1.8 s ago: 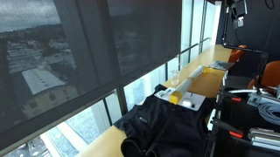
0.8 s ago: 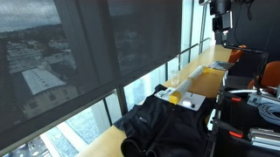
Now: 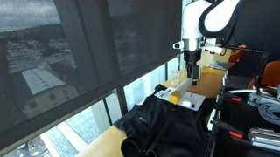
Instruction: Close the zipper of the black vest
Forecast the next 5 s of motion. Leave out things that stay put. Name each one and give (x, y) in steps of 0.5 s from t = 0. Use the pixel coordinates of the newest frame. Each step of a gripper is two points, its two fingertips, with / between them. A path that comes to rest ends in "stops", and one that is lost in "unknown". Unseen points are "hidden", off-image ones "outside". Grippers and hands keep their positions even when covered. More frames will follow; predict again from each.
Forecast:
gripper: (189, 78)/(194, 85) (182, 90)/(186, 99) (172, 90)/(173, 98) (172, 90)/(173, 98) (173, 90)/(172, 98) (175, 101)/(174, 110) (175, 105)/(174, 114) (173, 105)/(172, 114) (174, 104)/(172, 113) (173, 108)/(172, 113) (173, 110)/(173, 110)

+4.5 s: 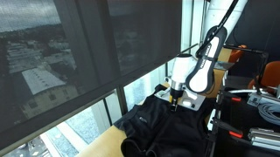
zipper pull: (173, 110) (173, 110) (171, 111) (168, 117) (163, 125) (158, 132) (152, 139) (147, 146) (143, 154) hidden hidden
gripper: (173, 108)/(172, 113) (173, 110)/(173, 110) (171, 109)/(171, 110) (167, 115)/(167, 116) (162, 123)/(162, 123) (156, 130)/(156, 131) (150, 136)/(150, 137) (145, 142)/(145, 143) (140, 148)/(140, 150) (137, 155)/outside (136, 155)/outside

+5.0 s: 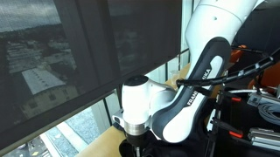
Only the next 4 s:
zipper pull: hidden hidden (143, 154) (146, 144) stops
gripper: (136, 155)/outside (137, 155)/outside (139, 150)/(139, 151) (147, 137)/(147, 141) (159, 125)/(162, 136) (174, 106)/(179, 117) (178, 92)/(183, 101) (177, 87)/(183, 96) (177, 87)/(183, 96)

